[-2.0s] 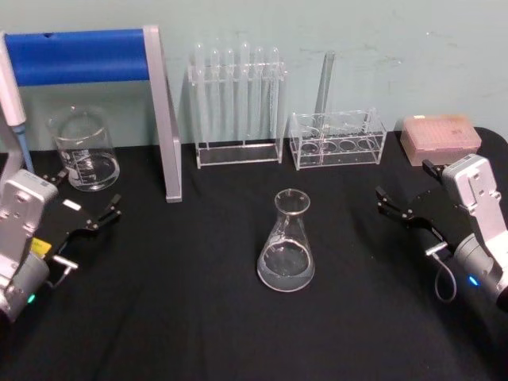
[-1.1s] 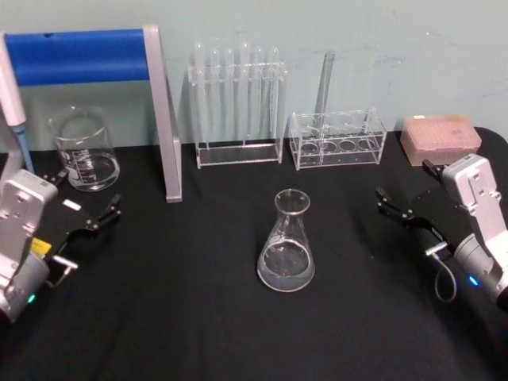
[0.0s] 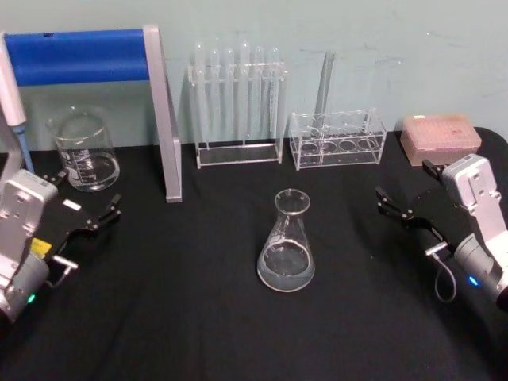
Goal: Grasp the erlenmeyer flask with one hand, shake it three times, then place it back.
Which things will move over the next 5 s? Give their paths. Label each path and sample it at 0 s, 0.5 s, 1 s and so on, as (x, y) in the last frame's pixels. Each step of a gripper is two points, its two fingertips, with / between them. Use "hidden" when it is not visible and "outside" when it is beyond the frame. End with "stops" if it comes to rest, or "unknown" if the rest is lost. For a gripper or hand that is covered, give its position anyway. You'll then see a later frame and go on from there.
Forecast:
robot's right gripper: (382, 190)/(426, 164) (382, 190)/(426, 164) (382, 190)/(426, 164) (380, 191)/(424, 165) (353, 217)/(392, 191) (317, 240)/(351, 208) (290, 237)/(323, 204) (275, 230)/(308, 198) (269, 223)/(302, 192) stops

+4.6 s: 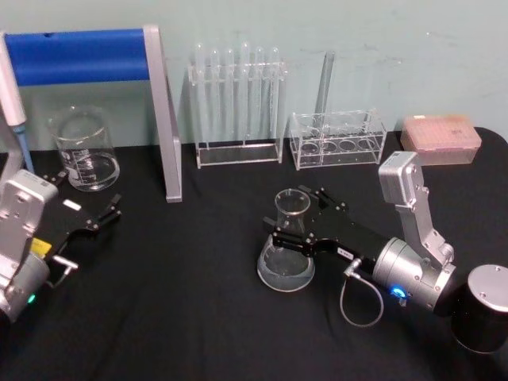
glass erlenmeyer flask: (287, 245) (288, 244) (289, 244) (292, 236) (296, 221) (289, 219) (271, 229) (234, 261) (213, 277) (253, 229) (302, 193)
robot's right gripper: (267, 221)/(301, 190) (269, 219)/(299, 191) (276, 212)/(292, 197) (277, 207)/(293, 193) (285, 181)/(302, 167) (286, 179)/(303, 165) (255, 194)/(272, 178) (200, 237)/(215, 215) (184, 255)/(198, 231) (233, 196)/(250, 179) (293, 153)/(312, 142)

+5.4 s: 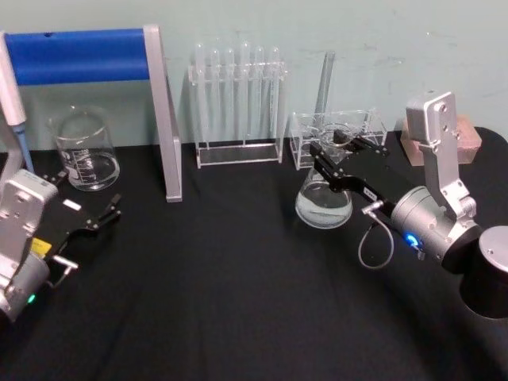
glass erlenmeyer flask: (328, 181) (309, 194) (255, 227) (226, 258) (221, 260) (253, 225) (295, 195) (318, 184) (295, 199) (251, 235) (224, 264)
robot's right gripper: (317, 145)/(337, 135) (297, 156)/(316, 145) (238, 193)/(255, 177) (202, 232)/(217, 211) (191, 244)/(206, 221) (239, 186)/(256, 171) (289, 154)/(308, 143) (317, 142)/(337, 133) (286, 159)/(305, 148) (234, 201)/(251, 185) (204, 237)/(218, 215)

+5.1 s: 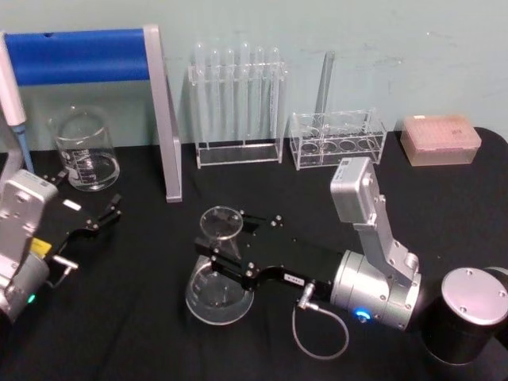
glass erlenmeyer flask: (220, 270) (243, 240) (294, 200) (324, 184) (307, 193) (288, 203) (272, 214) (268, 227) (265, 241) (262, 253) (261, 257)
robot's right gripper: (201, 240)/(216, 218) (228, 206)/(244, 188) (286, 160)/(304, 148) (322, 143)/(341, 133) (291, 157)/(310, 146) (264, 169)/(282, 156) (259, 178)/(277, 164) (256, 190)/(274, 175) (252, 207)/(268, 192) (247, 222)/(263, 207) (246, 227)/(262, 212)

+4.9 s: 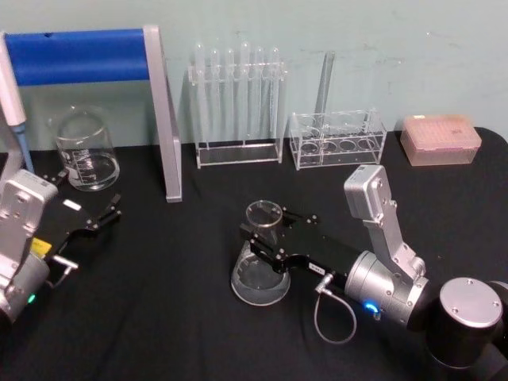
robot's right gripper: (246, 226)/(262, 211) (247, 227)/(263, 212) (240, 233)/(269, 205) (238, 237)/(272, 203) (242, 246)/(275, 209) (277, 262)/(308, 224) (321, 238)/(356, 206) (346, 188)/(389, 164) (340, 186)/(384, 162) stops

